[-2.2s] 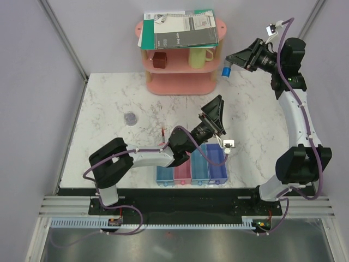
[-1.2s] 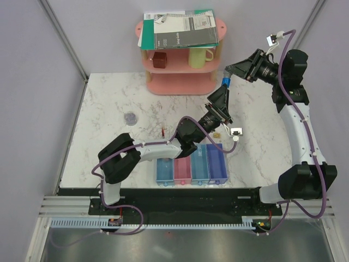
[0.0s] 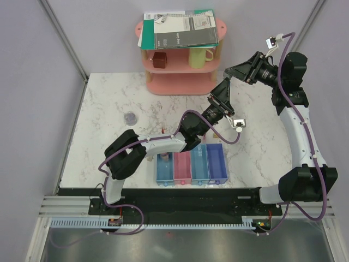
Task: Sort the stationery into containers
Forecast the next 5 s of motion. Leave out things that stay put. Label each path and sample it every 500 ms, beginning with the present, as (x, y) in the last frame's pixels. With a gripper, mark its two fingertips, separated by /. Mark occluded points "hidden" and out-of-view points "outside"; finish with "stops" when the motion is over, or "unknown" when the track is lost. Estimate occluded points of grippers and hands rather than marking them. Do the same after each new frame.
small blue glue stick with grey cap: (226, 80) (218, 84) (207, 88) hidden hidden hidden hidden hidden hidden hidden (183, 174)
robot's left gripper: (229, 79)/(230, 82) (224, 85)/(225, 87) (201, 100)/(201, 106) (188, 146)/(188, 153) (185, 161)/(184, 167) (182, 168)/(182, 173) (185, 169)/(184, 174) (185, 170)/(185, 175) (186, 170)/(185, 177) (186, 169)/(185, 178) (197, 149)/(196, 160)
robot's right gripper: (227, 70)/(229, 71) (225, 72)/(233, 73) (237, 81)/(250, 79) (241, 95)/(258, 91) (242, 95)/(258, 90) (243, 93)/(259, 88) (242, 92)/(259, 87) (242, 92)/(259, 87) (242, 92)/(259, 87) (243, 91)/(259, 86) (243, 89)/(260, 84)

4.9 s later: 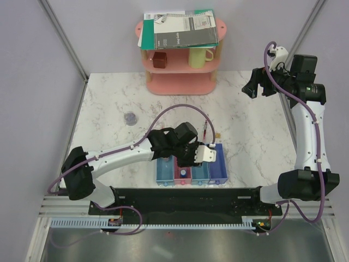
clear jar of paper clips: (130, 118) (130, 118) (130, 118) (130, 118) (131, 118) (134, 118) (137, 118) (138, 117) (138, 117) (138, 117) hidden
robot's left gripper: (195, 157)/(194, 166) (177, 110)/(182, 126) (138, 105)/(146, 117) (132, 108)/(141, 117) (125, 107)/(134, 117) (125, 107)/(134, 116) (127, 111)/(135, 120) (129, 112)/(137, 121) (133, 109)/(141, 119) (135, 113)/(141, 119) (144, 104)/(150, 113)
robot's right gripper: (243, 89)/(260, 84) (244, 89)/(261, 84) (244, 89)/(261, 84) (244, 89)/(262, 84) (244, 90)/(261, 85) (244, 89)/(261, 85) (244, 89)/(261, 85) (244, 89)/(261, 85) (244, 89)/(261, 85) (244, 89)/(261, 85) (233, 95)/(244, 91)

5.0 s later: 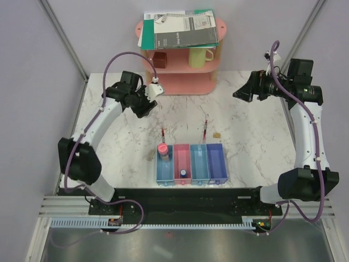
clear jar of paper clips: hidden (170, 104) (192, 103) (198, 113) (203, 116) (201, 120) (195, 109) (191, 104) stops
robot's left gripper: (143, 105)/(148, 114) (165, 98)/(170, 112) (191, 94)/(196, 109) (197, 106)/(200, 120) (199, 110)/(203, 124) (196, 116)/(200, 128) (185, 99)/(192, 109) (186, 100)/(193, 111) (187, 101)/(194, 112) (184, 102)/(191, 112) (175, 116)/(181, 136)
robot's right gripper: (234, 94)/(246, 90) (223, 101)/(223, 99) (204, 109)/(199, 101) (205, 115)/(197, 101) (201, 116)/(193, 104) (201, 111)/(193, 99) (201, 112)/(194, 101) (201, 110)/(193, 99) (196, 108)/(191, 101) stops

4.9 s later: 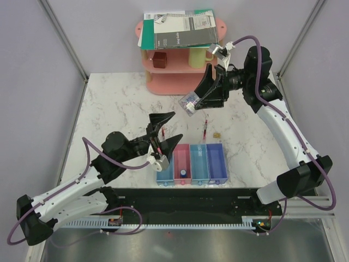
clear jar of paper clips: (189, 104) (189, 104) (201, 76) (217, 41) (208, 78) (203, 96) hidden (182, 152) stops
robot's left gripper: (176, 114)/(183, 134) (166, 106)/(174, 130) (169, 102)/(177, 127) (179, 91)/(185, 118) (171, 86)/(179, 112) (142, 94)/(154, 115) (132, 104)/(145, 121) (132, 109)/(145, 125) (133, 112)/(145, 129) (136, 127)/(147, 143) (139, 139)/(148, 153)
robot's right gripper: (196, 106)/(190, 98) (193, 105)/(189, 105) (197, 94)/(193, 93) (219, 48)/(219, 33) (212, 67)/(223, 58) (193, 112)/(198, 100) (185, 154)/(186, 141) (181, 155)/(183, 143) (181, 157)/(183, 145) (181, 157)/(183, 144) (182, 154)/(185, 139)

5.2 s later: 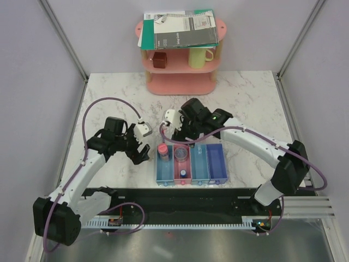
grey oblong eraser: (151, 156) (151, 156) (151, 156) (149, 155) (147, 152) hidden hidden hidden hidden hidden (197, 158)
robot's left gripper: (140, 143)/(149, 157) (143, 145)/(150, 155) (140, 144)/(148, 153) (147, 149)/(154, 157) (151, 151)/(151, 151) (146, 136)/(146, 136) (162, 113)/(162, 113) (193, 134)/(193, 134) (204, 151)/(204, 151) (202, 152)/(202, 160) (204, 144)/(205, 156)
robot's right gripper: (184, 143)/(187, 127) (196, 124)/(202, 107) (198, 117)/(205, 100) (201, 118)/(208, 100) (201, 116)/(208, 98) (202, 115)/(210, 97) (212, 118)/(221, 102) (236, 120)/(250, 110) (244, 117)/(260, 108) (247, 116)/(264, 108) (244, 123)/(261, 115)

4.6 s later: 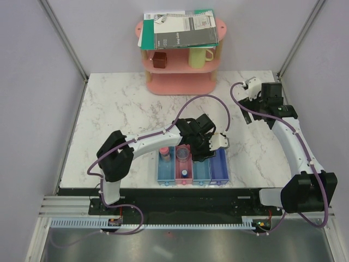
small blue glue stick with grey cap: (184, 174) (184, 174) (184, 174) (184, 174) (184, 174) (184, 174) (184, 174) (184, 174) (183, 174) (177, 170) (166, 164)
clear jar of paper clips: (183, 154) (183, 154) (183, 154) (183, 154) (183, 154) (183, 154) (183, 154) (183, 154) (181, 154) (176, 151) (165, 145)
grey oblong eraser: hidden (197, 158) (197, 158) (197, 158) (197, 158) (197, 158) (197, 158) (197, 158) (195, 158) (190, 155) (180, 150)
blue and pink four-compartment organizer: (193, 164) (193, 164) (193, 164) (193, 164) (193, 164) (193, 164) (193, 164) (193, 164) (191, 164) (185, 162) (173, 156)
pink-capped tube: (165, 152) (165, 152) (165, 152) (165, 152) (165, 152) (165, 152) (165, 152) (165, 152) (163, 151) (158, 148) (148, 143)
robot's left gripper: (202, 151)/(203, 161) (205, 132)/(207, 146) (161, 117)/(167, 129) (147, 138)/(153, 147) (152, 144)/(158, 150) (155, 144)/(161, 150) (159, 145)/(161, 148) (160, 146)/(161, 147) (159, 145)/(161, 147) (154, 143)/(156, 144) (145, 137)/(146, 138)
robot's right gripper: (246, 116)/(263, 108) (243, 127)/(259, 119) (240, 129)/(255, 122) (234, 131)/(249, 123) (231, 139)/(245, 131) (231, 139)/(245, 131) (227, 146)/(239, 139) (220, 150)/(228, 144) (217, 151)/(222, 148) (211, 148)/(215, 144) (201, 143)/(204, 139)

